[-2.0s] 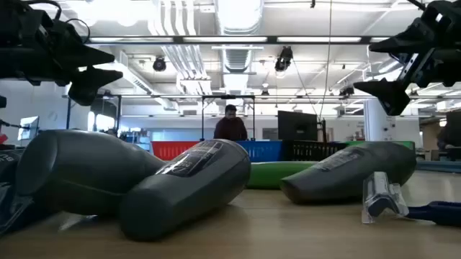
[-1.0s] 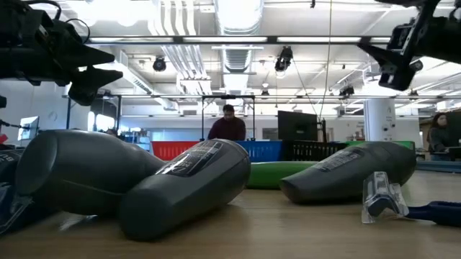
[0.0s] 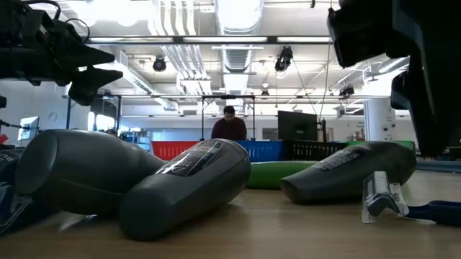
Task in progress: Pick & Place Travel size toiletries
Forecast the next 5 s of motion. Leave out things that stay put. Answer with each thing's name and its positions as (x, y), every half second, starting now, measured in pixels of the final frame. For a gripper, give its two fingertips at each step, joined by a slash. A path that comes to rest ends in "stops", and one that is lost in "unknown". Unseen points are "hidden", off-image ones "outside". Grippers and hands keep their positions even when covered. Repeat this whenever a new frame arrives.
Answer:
blue razor with clear cap: (425, 206) (425, 206) (423, 182) (418, 123) (378, 81) (371, 123) hidden hidden hidden hidden hidden
robot's left gripper: (121, 80)/(114, 66) (121, 80)/(114, 66) (121, 80)/(114, 66) (121, 80)/(114, 66) (121, 80)/(114, 66) (121, 80)/(114, 66) (121, 80)/(114, 66) (121, 79)/(116, 58) (120, 80)/(117, 57) (120, 83)/(117, 60) (120, 85)/(117, 62)
robot's right gripper: (459, 125)/(440, 157) outside/(453, 177) outside outside (366, 67)/(366, 67) (360, 133)/(361, 133) (342, 121)/(360, 125) (344, 89)/(359, 101) (334, 124)/(364, 132) (338, 161)/(370, 159) (356, 182)/(372, 179)

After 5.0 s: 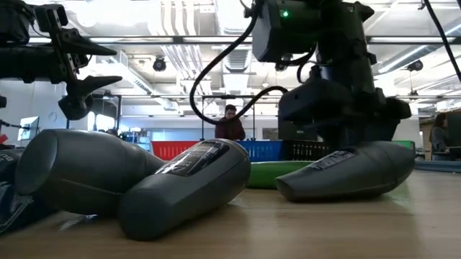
dark grey bottle: hidden (311, 88) (271, 98) (302, 104) hidden hidden hidden hidden hidden hidden hidden
dark grey bottle: (349, 173) (349, 173) (349, 173) (349, 173) (349, 173) (349, 173) (348, 173) (362, 147) hidden hidden hidden
robot's right gripper: (356, 182)/(372, 179) (295, 77)/(315, 86) (246, 95)/(262, 105) (296, 128)/(313, 131) (288, 130)/(320, 134) (409, 101)/(355, 113) (408, 176)/(350, 167) (407, 195)/(376, 191) (334, 96)/(351, 100) (305, 134)/(328, 139) (284, 107)/(302, 115)

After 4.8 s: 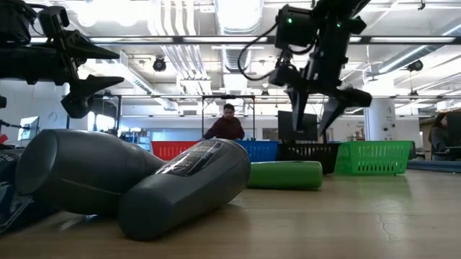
green bottle: hidden hidden hidden hidden hidden (146, 159) (164, 105) hidden hidden hidden hidden
robot's left gripper: (122, 87)/(120, 66) (124, 86)/(125, 65) (120, 82)/(111, 65) (127, 112)/(102, 106) (147, 148)/(119, 152) (141, 173)/(122, 175) (170, 98)/(179, 89) (187, 145)/(202, 136) (192, 99)/(195, 72) (86, 107)/(11, 74) (158, 115)/(121, 116)
robot's right gripper: (297, 129)/(317, 135) (294, 98)/(308, 108) (319, 109)/(329, 117) (354, 115)/(357, 118) (354, 119)/(350, 116) (354, 120)/(349, 116) (351, 96)/(355, 97) (350, 102)/(359, 104) (352, 99)/(359, 101) (356, 113)/(360, 113) (361, 120)/(362, 118)

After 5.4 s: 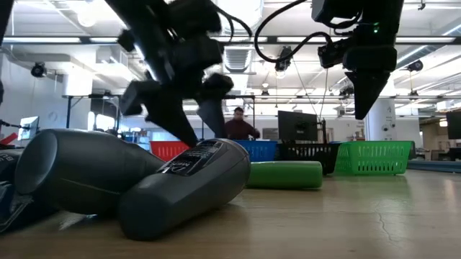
green bottle: (278, 175) (278, 175) (278, 175) (278, 175) (278, 175) (278, 175) (272, 160) (244, 84) (216, 8) (213, 5) (210, 5)
robot's left gripper: (226, 138)/(200, 147) (220, 175)/(194, 181) (183, 134)/(176, 132) (186, 128)/(195, 124) (181, 124)/(198, 117) (162, 96)/(159, 83) (138, 83)/(122, 62) (157, 55)/(142, 35) (188, 13)/outside (214, 10)/outside (226, 0)/outside
robot's right gripper: (359, 119)/(362, 118) (358, 119)/(362, 117) (356, 119)/(360, 117) (353, 118)/(362, 118) (328, 96)/(329, 111) (304, 145)/(305, 157) (294, 198)/(298, 193) (231, 74)/(239, 83) (212, 11)/(219, 22) (206, 4)/(213, 16) (203, 0)/(211, 14)

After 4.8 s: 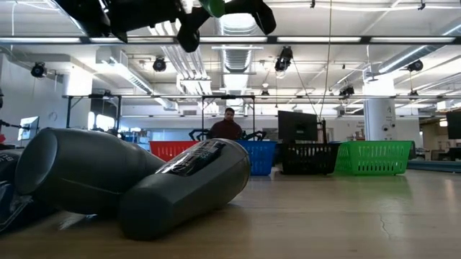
green bottle: (211, 1) (210, 11) (180, 119) (189, 144) hidden hidden hidden hidden hidden hidden hidden
robot's left gripper: (225, 3)/outside (222, 14)/outside (190, 125)/(198, 117) (187, 143)/(200, 137) (162, 96)/(153, 84) (99, 112)/(81, 97) (122, 99)/(107, 82) (145, 132)/(131, 117) (159, 169)/(139, 162) (149, 182)/(140, 182) (217, 98)/(228, 90)
robot's right gripper: (204, 1)/(211, 13) (207, 9)/(216, 24) (264, 57)/(286, 70) (259, 51)/(287, 69) (268, 56)/(291, 71) (249, 79)/(255, 100) (246, 90)/(254, 105) (346, 76)/(340, 89) (368, 64)/(359, 81) (366, 73)/(359, 90) (347, 58)/(354, 79)

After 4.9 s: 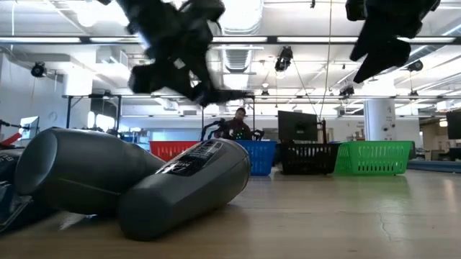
dark toiletry tube: (220, 96) (242, 129) hidden hidden hidden hidden hidden hidden hidden hidden hidden
dark blue toiletry tube: (14, 173) (14, 173) (14, 173) (14, 173) (14, 173) (13, 151) (54, 137) (155, 134) (242, 134) hidden hidden
robot's left gripper: (207, 105)/(217, 96) (242, 137)/(252, 129) (239, 119)/(267, 96) (52, 99)/(89, 74) outside/(28, 149) outside (143, 98)/(155, 89) (237, 126)/(244, 121) (237, 136)/(246, 131) (203, 107)/(220, 93) (219, 82)/(238, 71)
robot's right gripper: (352, 62)/(356, 82) (343, 54)/(351, 74) (348, 53)/(353, 73) (349, 53)/(353, 74) (349, 54)/(352, 73) (349, 55)/(352, 72) (350, 53)/(353, 70) (349, 34)/(355, 59) (349, 33)/(355, 60) (349, 35)/(355, 61) (347, 47)/(353, 70)

